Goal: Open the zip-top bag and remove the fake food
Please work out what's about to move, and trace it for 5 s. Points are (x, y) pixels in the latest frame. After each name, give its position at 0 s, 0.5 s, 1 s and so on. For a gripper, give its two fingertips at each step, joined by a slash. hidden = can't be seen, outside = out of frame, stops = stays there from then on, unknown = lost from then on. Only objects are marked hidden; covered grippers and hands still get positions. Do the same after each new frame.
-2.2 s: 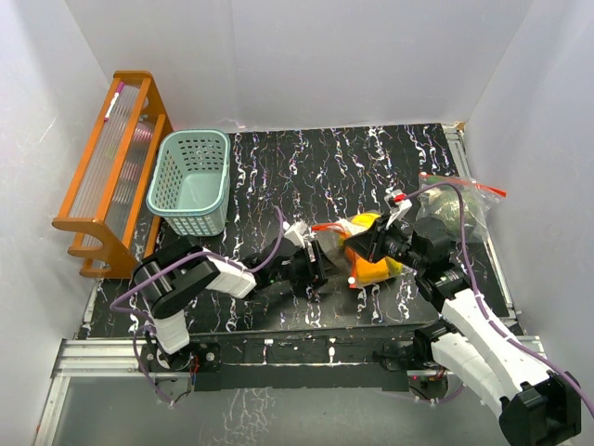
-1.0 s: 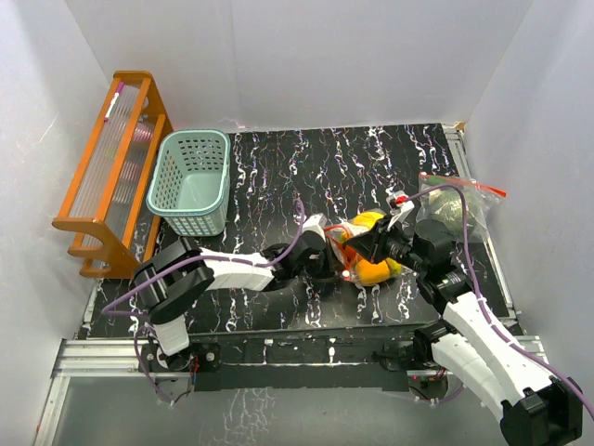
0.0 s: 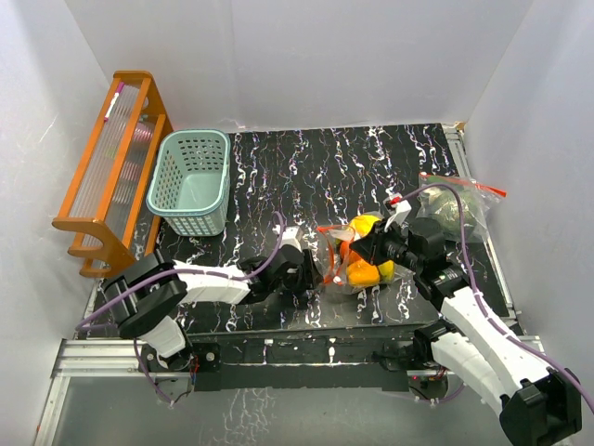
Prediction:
clear zip-top bag with red zipper: (362, 253) (362, 253) (362, 253) (363, 254) (368, 253) (370, 253) (372, 254) stops
fake yellow bell pepper: (363, 272) (363, 272) (363, 272) (363, 273) (364, 274) (364, 275) (366, 276) (368, 276) (372, 275) (378, 274) (377, 274)
fake banana bunch: (373, 246) (373, 246) (373, 246) (373, 247) (374, 248) (374, 248) (380, 250) (384, 251) stops
robot's left gripper: (310, 278)/(322, 278) (298, 269)/(313, 269) (311, 262)/(326, 263) (334, 253)/(344, 254) (337, 254)/(356, 256) (342, 256)/(362, 256) (349, 254)/(371, 256) (359, 254)/(369, 255) (355, 255)/(368, 256) (340, 244)/(357, 247) (337, 246)/(359, 248)

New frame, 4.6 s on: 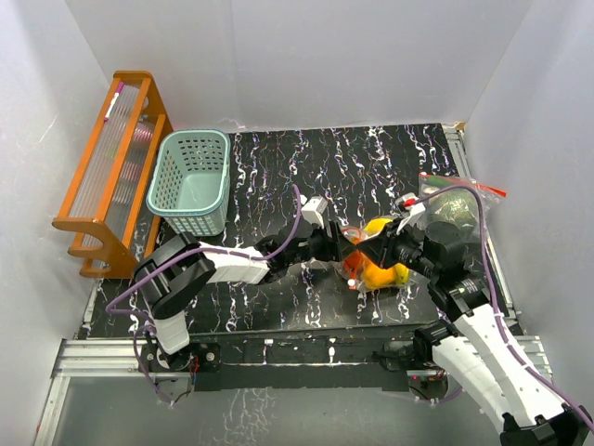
clear zip-top bag with red zipper: (375, 255) (375, 255) (378, 256) (383, 256) (384, 256) (387, 258) (387, 258) (383, 256) (378, 250) stops
fake orange: (355, 257) (355, 256) (365, 251) (369, 250) (369, 250) (374, 250) (374, 249) (361, 247) (315, 211) (255, 191) (210, 192)
fake banana bunch: (388, 249) (387, 249) (388, 250) (393, 251) (394, 251) (400, 255) stops
robot's left gripper: (341, 245)/(356, 247) (342, 245)/(361, 246) (351, 250)/(373, 252) (362, 260)/(376, 262) (355, 259)/(378, 261) (369, 253)/(390, 258) (372, 250)/(386, 253) (350, 256)/(364, 259) (300, 223)/(320, 224) (201, 165)/(224, 157) (183, 184)/(213, 171)
robot's right gripper: (356, 244)/(358, 243) (354, 243)/(356, 242) (354, 245)/(356, 245) (353, 247)/(355, 246) (356, 246)/(357, 245) (355, 249)/(356, 248) (353, 253)/(354, 252) (354, 245)/(356, 244) (355, 229)/(357, 229) stops

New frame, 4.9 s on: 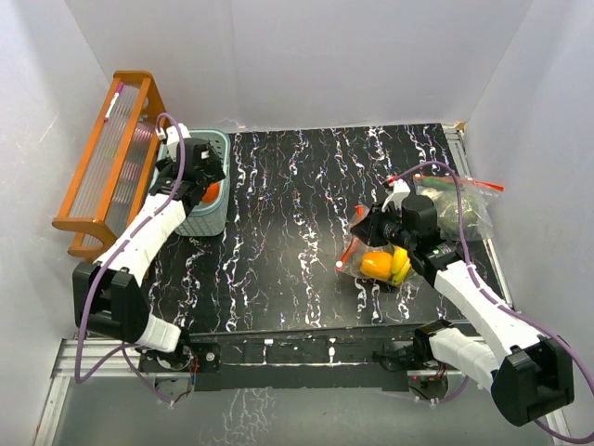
clear zip-top bag with red zipper: (377, 250) (377, 249) (374, 246) (376, 249) (378, 253) (381, 255) (381, 263) (372, 273) (349, 273) (329, 272) (317, 269)
fake yellow bell pepper: (377, 265) (376, 264) (371, 260) (374, 265) (380, 269) (385, 273) (388, 281) (371, 284) (341, 271) (322, 261) (314, 258)
fake banana bunch: (396, 256) (396, 256) (395, 255) (396, 255) (398, 255) (401, 256) (402, 263) (392, 273) (372, 275) (348, 273) (335, 269)
robot's left gripper: (181, 183)/(210, 170) (227, 181)/(257, 173) (316, 226)/(333, 223) (358, 250)/(366, 249) (355, 263)/(373, 263) (377, 267)/(394, 268) (384, 278)/(391, 278) (365, 283)/(372, 285) (330, 261)/(341, 263) (308, 250)/(321, 254) (299, 252)/(313, 254)
robot's right gripper: (351, 228)/(353, 228) (352, 228)/(353, 228) (355, 223)/(357, 223) (354, 235)/(355, 235) (354, 235)/(355, 234) (351, 238)/(353, 238) (351, 243)/(353, 243) (352, 237)/(353, 237) (352, 238)/(354, 237) (346, 255)/(367, 251) (345, 255)/(351, 256)

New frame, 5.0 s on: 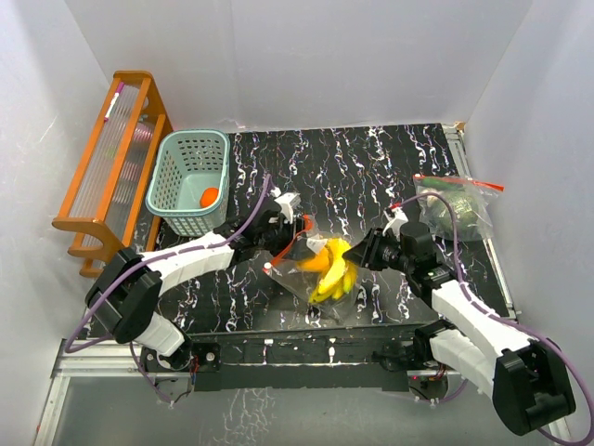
clear zip-top bag with red zipper: (316, 269) (323, 266) (326, 267) (326, 267) (325, 267) (313, 263) (304, 265) (308, 265) (327, 265) (331, 268) (330, 272)
fake orange: (210, 198) (210, 198) hidden hidden (207, 187) hidden (205, 178) stops
fake yellow bell pepper: (314, 258) (309, 247) (286, 213) (240, 208) (196, 208) hidden (185, 208) stops
fake banana bunch: (335, 269) (337, 268) (336, 267) (337, 267) (337, 267) (330, 264) (322, 266) (324, 266) (333, 264) (337, 267) (338, 271)
robot's left gripper: (299, 252)/(312, 254) (293, 241)/(306, 242) (270, 210)/(283, 209) (195, 173)/(208, 165) (175, 181)/(199, 168) (253, 202)/(263, 200) (264, 233)/(271, 232) (274, 252)/(279, 250) (291, 261)/(304, 257) (291, 274)/(296, 272) (311, 282)/(315, 281)
robot's right gripper: (345, 255)/(350, 256) (356, 257)/(357, 257) (356, 253)/(357, 254) (356, 253)/(357, 253) (358, 253)/(360, 254) (355, 252)/(373, 258) (348, 267)/(361, 274) (348, 266)/(349, 267) (347, 238)/(349, 238) (352, 236)/(354, 236) (352, 244)/(354, 244)

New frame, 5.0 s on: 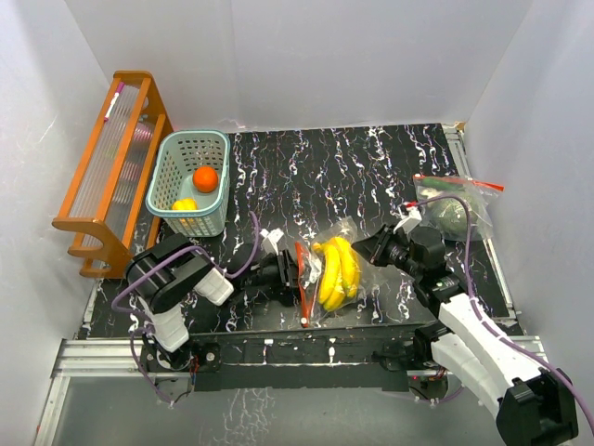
clear zip-top bag with red zipper: (330, 272) (335, 274) (337, 276) (338, 277) (341, 277) (343, 278) (347, 279) (348, 282) (345, 282) (337, 284) (336, 285)
fake banana bunch: (338, 271) (338, 273) (337, 276) (338, 277) (341, 278) (345, 278) (351, 282) (350, 282) (345, 281) (335, 284) (332, 286)
robot's left gripper: (311, 282)/(315, 281) (317, 275)/(323, 270) (321, 260)/(322, 259) (323, 273)/(333, 271) (323, 273)/(338, 271) (327, 274)/(340, 271) (339, 284)/(344, 283) (338, 287)/(343, 286) (328, 272)/(329, 272) (314, 263)/(315, 263) (311, 277)/(317, 277)
robot's right gripper: (352, 244)/(354, 244) (356, 251)/(359, 252) (356, 259)/(358, 259) (354, 260)/(357, 261) (355, 261)/(358, 261) (358, 260)/(360, 261) stops

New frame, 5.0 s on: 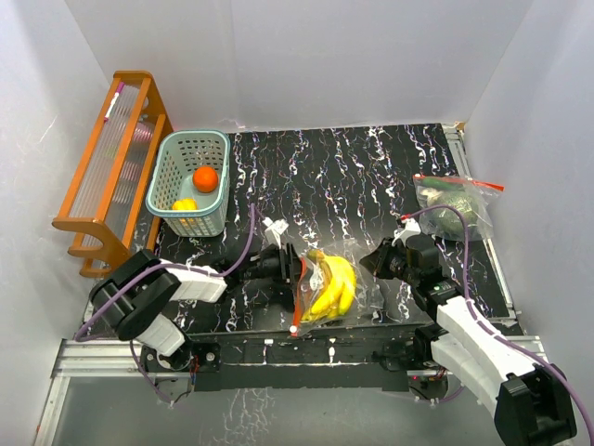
clear zip-top bag with red zipper: (336, 285) (345, 285) (351, 285) (348, 282) (344, 277) (341, 276) (337, 277) (339, 276) (346, 275) (353, 273) (357, 272)
fake banana bunch: (332, 286) (343, 288) (351, 290) (348, 286) (344, 280) (341, 278) (339, 277) (341, 276) (348, 275) (354, 274) (358, 273)
robot's left gripper: (312, 278)/(318, 278) (328, 287)/(343, 289) (333, 286)/(352, 286) (306, 281)/(330, 277) (327, 271)/(346, 266) (347, 256)/(348, 255) (328, 255)/(329, 255) (321, 254)/(323, 253) (321, 270)/(333, 267) (329, 272)/(338, 269) (346, 276)/(354, 276)
robot's right gripper: (361, 259)/(362, 260) (359, 261)/(361, 261) (360, 258)/(362, 258) (359, 263)/(360, 263) (364, 263)/(365, 263) (364, 277)/(366, 277) (364, 266)/(366, 266) (365, 250)/(367, 250) (365, 232)/(366, 232) (360, 248)/(361, 248) (355, 257)/(357, 257)

